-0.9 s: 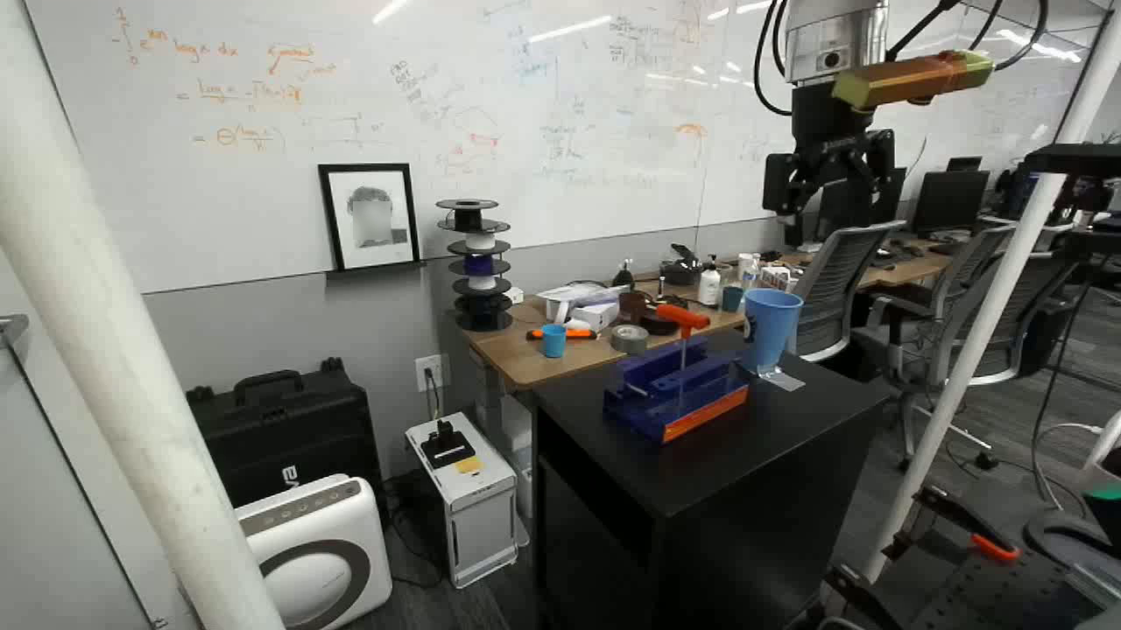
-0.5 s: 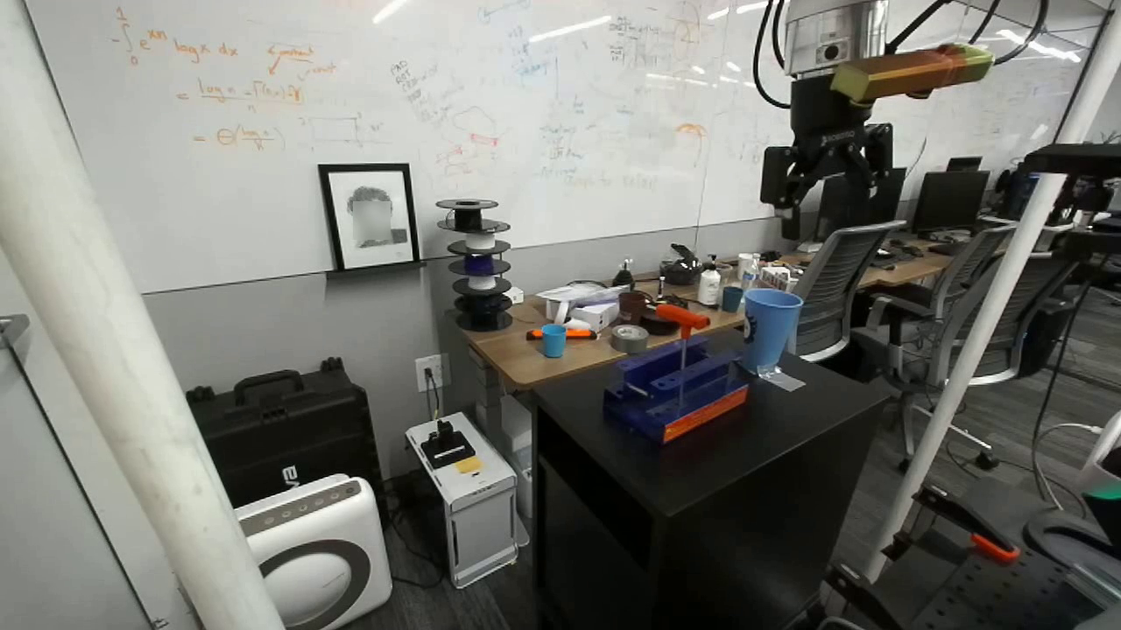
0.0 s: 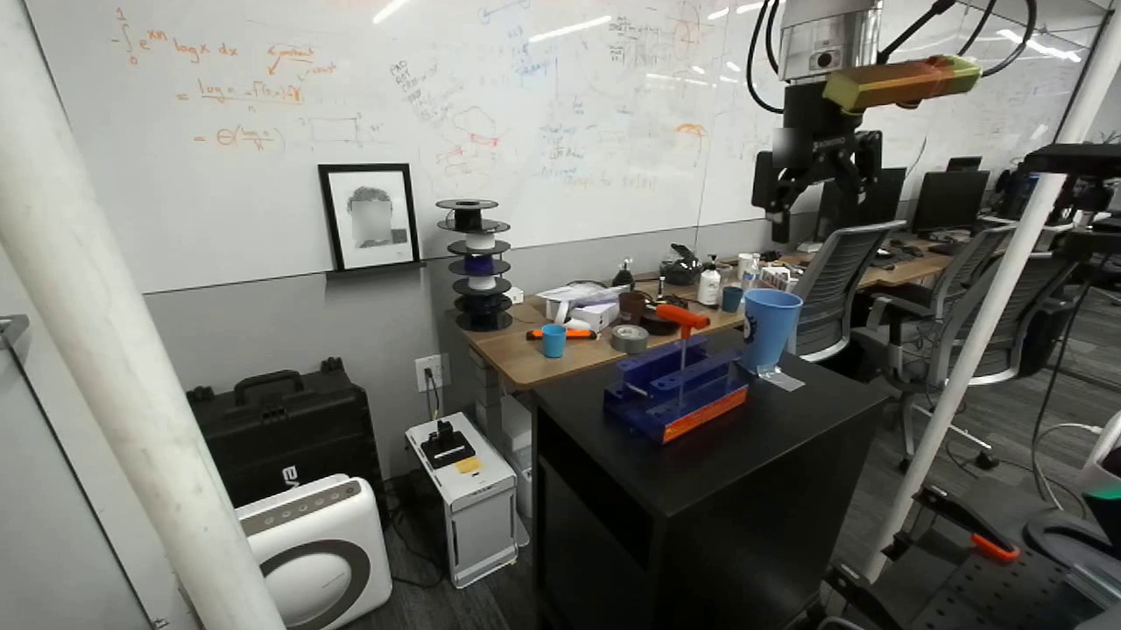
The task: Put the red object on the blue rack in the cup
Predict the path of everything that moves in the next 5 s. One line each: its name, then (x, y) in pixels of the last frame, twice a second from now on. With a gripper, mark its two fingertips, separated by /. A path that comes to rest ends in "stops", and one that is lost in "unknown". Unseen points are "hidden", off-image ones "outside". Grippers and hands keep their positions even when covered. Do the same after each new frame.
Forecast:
red T-handle hex key: (683, 334) (683, 334) (683, 334) (683, 334) (685, 337) (689, 322) (698, 299) (712, 287) (728, 284) (739, 233) (768, 215)
gripper: (842, 227)/(782, 243) (779, 254)/(725, 268) (724, 279)/(674, 291) (697, 314)/(653, 326) (683, 333)/(667, 338) (686, 319)/(676, 323) (694, 292)/(683, 296) (707, 283)/(697, 286) (725, 284)/(715, 286) (735, 223)/(725, 225) (778, 170)/(766, 170)

